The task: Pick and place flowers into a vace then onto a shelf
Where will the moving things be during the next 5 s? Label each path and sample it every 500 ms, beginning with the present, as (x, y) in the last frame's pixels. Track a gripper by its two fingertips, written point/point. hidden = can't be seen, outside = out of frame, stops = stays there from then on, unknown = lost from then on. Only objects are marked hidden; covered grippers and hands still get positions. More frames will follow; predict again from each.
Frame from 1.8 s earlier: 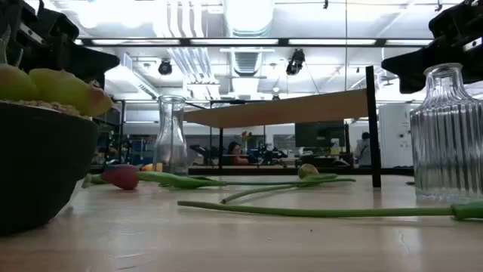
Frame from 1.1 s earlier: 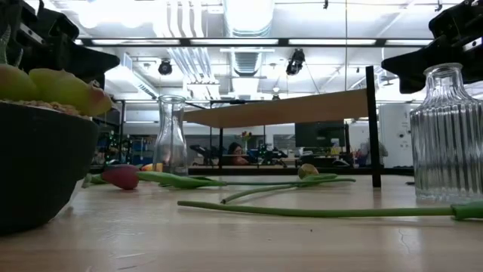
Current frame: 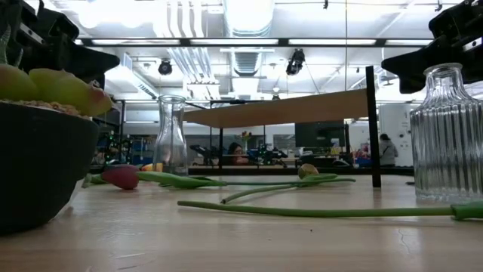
robot's right gripper: (383, 64)/(383, 64) (383, 65)/(383, 65) (383, 64)/(383, 64) (383, 65)/(383, 65) (383, 64)/(383, 64) (383, 55)/(383, 55) (386, 20)/(382, 25) outside outside outside outside

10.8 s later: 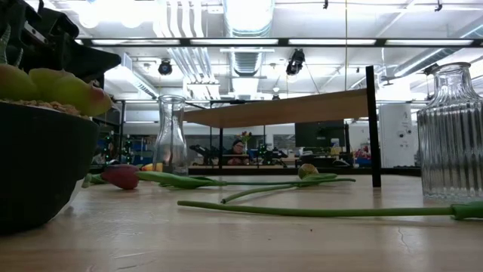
green leafy flower stem: hidden hidden hidden hidden hidden hidden (412, 12) (418, 11) (435, 22) (440, 26) (450, 33)

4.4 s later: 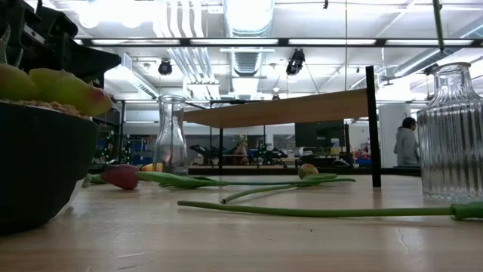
green leafy flower stem: (438, 24) (448, 32) (451, 40) (451, 44) (451, 44) (453, 45) (451, 43) (448, 41) (433, 34) (412, 24) (418, 28)

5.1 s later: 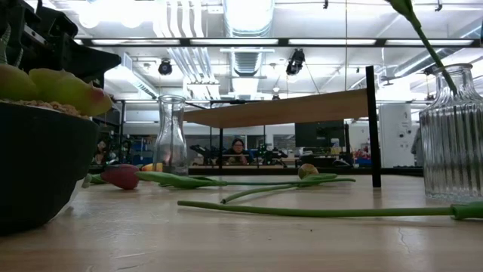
green leafy flower stem: (419, 29) (413, 23) (408, 18) stops
robot's left gripper: (117, 63)/(117, 63) (117, 63)/(117, 63) (117, 63)/(117, 63) (117, 63)/(117, 63) (118, 63)/(118, 63) (118, 61)/(118, 61) (118, 60)/(118, 60) (118, 58)/(118, 58) (118, 58)/(118, 58) (122, 33)/(110, 18) (130, 43)/(121, 22)
robot's right gripper: outside outside outside outside outside outside (400, 1)/(394, 6) (401, 13)/(395, 17) (402, 25)/(395, 29) stops

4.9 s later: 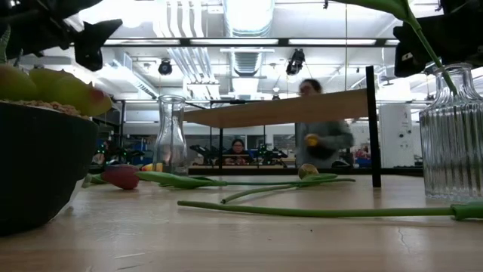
orange tulip: (119, 175) (119, 175) (119, 175) (119, 175) (119, 175) (119, 175) (119, 175) (118, 174) (123, 145) (133, 107) (146, 67)
robot's left gripper: (126, 28)/(113, 7) (131, 88)/(135, 73) (128, 125)/(138, 118) (115, 149)/(125, 148) (100, 173)/(110, 176) (99, 177)/(109, 182) (102, 180)/(107, 182) (103, 179)/(103, 179) (110, 143)/(110, 143) (117, 109)/(117, 109) (146, 66)/(146, 66)

